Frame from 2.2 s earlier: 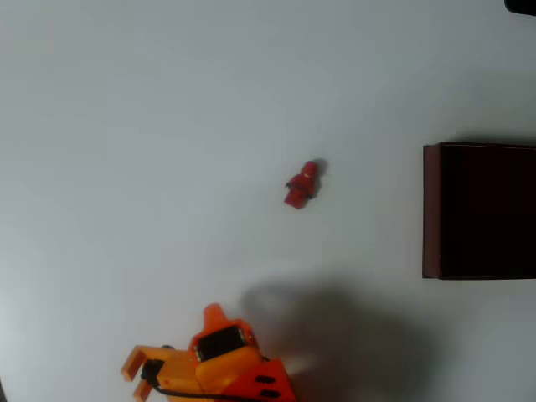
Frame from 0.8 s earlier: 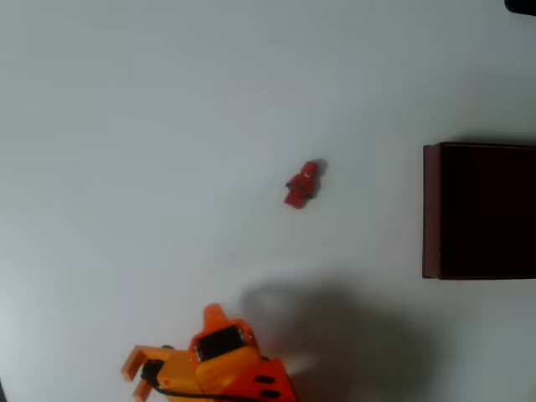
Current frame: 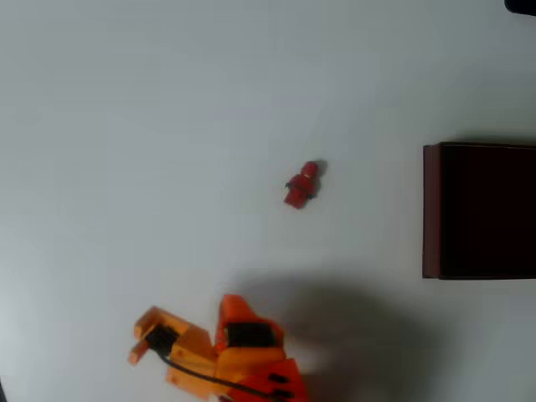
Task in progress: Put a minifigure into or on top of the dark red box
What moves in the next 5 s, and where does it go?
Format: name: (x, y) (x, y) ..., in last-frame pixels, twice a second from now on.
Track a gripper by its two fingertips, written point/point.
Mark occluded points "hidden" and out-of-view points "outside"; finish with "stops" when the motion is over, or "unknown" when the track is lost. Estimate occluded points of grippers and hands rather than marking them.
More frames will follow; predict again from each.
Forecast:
gripper: (227, 305)/(227, 304) (232, 313)/(257, 301) (224, 301)/(258, 304) (242, 277)/(276, 288) (257, 257)/(290, 271) (273, 241)/(306, 256) (268, 225)/(300, 241) (280, 219)/(312, 236) (279, 210)/(311, 227) (280, 207)/(311, 226) (280, 203)/(310, 222)

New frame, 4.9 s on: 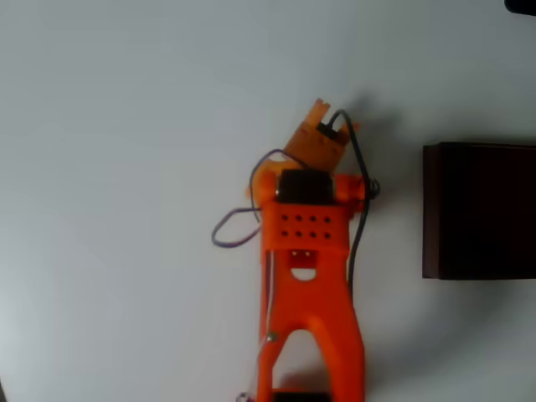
gripper: (280, 204)/(310, 223) (280, 202)/(308, 219) (280, 199)/(307, 215) (280, 196)/(304, 210) (280, 195)/(299, 206) (280, 191)/(292, 198) (289, 196)/(299, 200) (315, 206)/(325, 209) (364, 221)/(375, 223) (449, 234)/(460, 234) (491, 227)/(501, 227)

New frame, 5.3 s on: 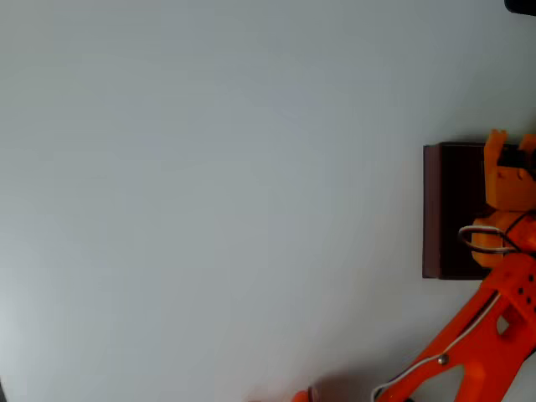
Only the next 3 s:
gripper: (489, 230)/(498, 230) (479, 233)/(514, 235) (397, 220)/(434, 206) (239, 254)/(252, 237) (220, 276)/(220, 275) (214, 305)/(214, 305) (213, 309)/(213, 309)

